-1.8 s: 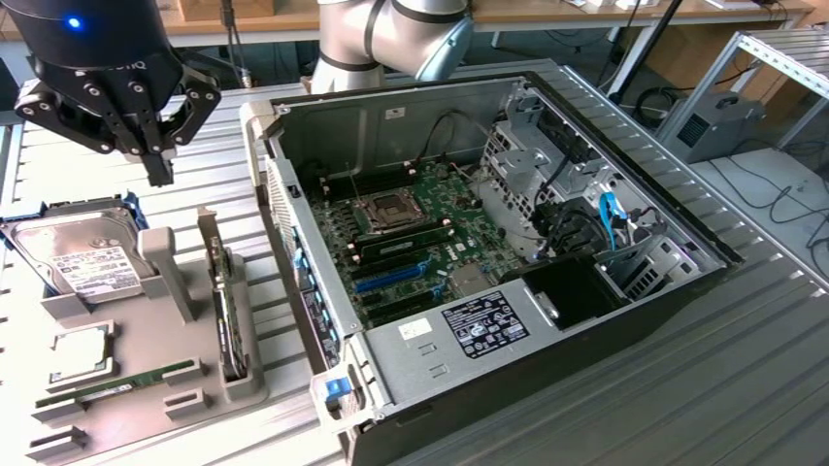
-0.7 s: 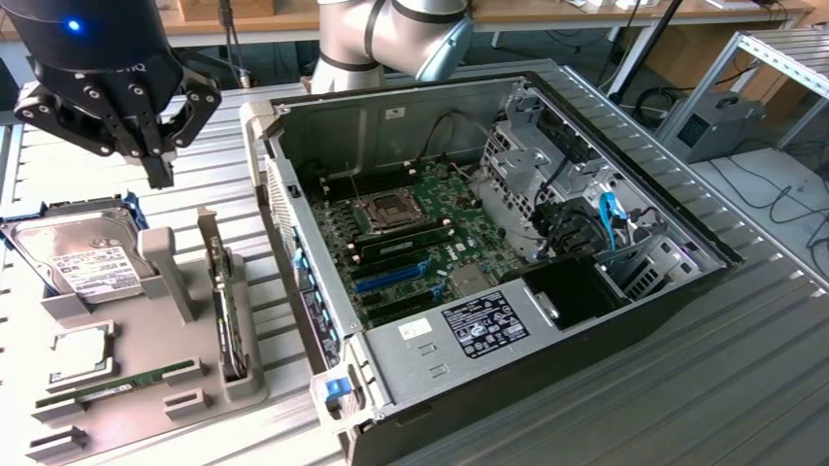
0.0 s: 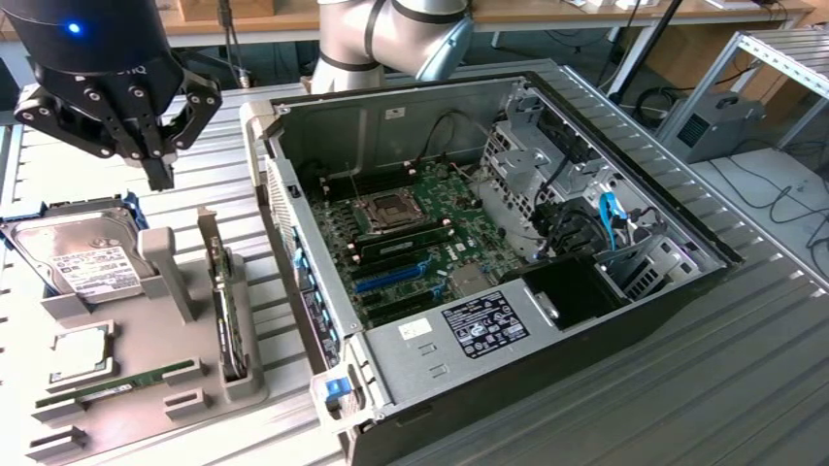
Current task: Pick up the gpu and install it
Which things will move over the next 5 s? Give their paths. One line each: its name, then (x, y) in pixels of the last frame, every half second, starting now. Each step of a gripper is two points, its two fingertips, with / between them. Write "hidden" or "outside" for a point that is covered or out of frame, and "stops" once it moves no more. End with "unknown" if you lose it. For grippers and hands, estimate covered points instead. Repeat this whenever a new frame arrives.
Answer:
gripper: (165, 184)/(165, 184) (166, 185)/(165, 186) (166, 187)/(165, 187) (167, 188)/(166, 188) (167, 189)/(167, 189) (168, 190)/(168, 190) (169, 191)/(169, 191) (171, 192)/(170, 192) (175, 196)/(174, 196) (180, 196)/(179, 196) (183, 198)/(182, 199)

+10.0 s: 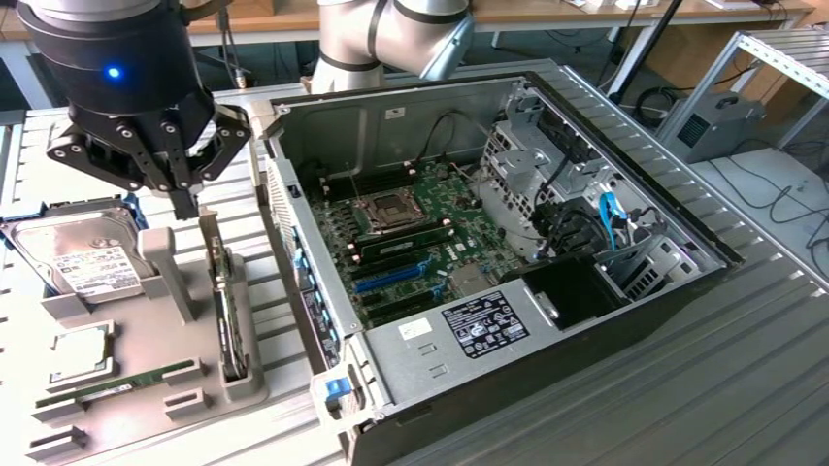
gripper: (191, 213)/(190, 213) (215, 248)/(214, 248) (218, 259)/(217, 259) (240, 265)/(199, 273) (241, 267)/(200, 276) (242, 269)/(201, 278) (242, 271)/(201, 279) stops

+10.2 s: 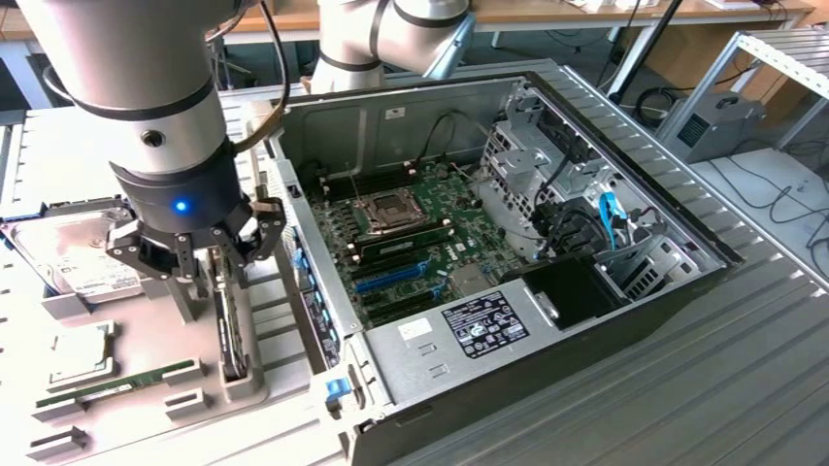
gripper: (244, 284)/(209, 292) (243, 289)/(209, 297) (244, 294)/(209, 302) (243, 298)/(210, 306) (244, 301)/(211, 309) (245, 304)/(212, 312) (246, 306)/(213, 314) (246, 307)/(213, 315) (246, 307)/(213, 315) (238, 309)/(222, 313) (238, 309)/(222, 313)

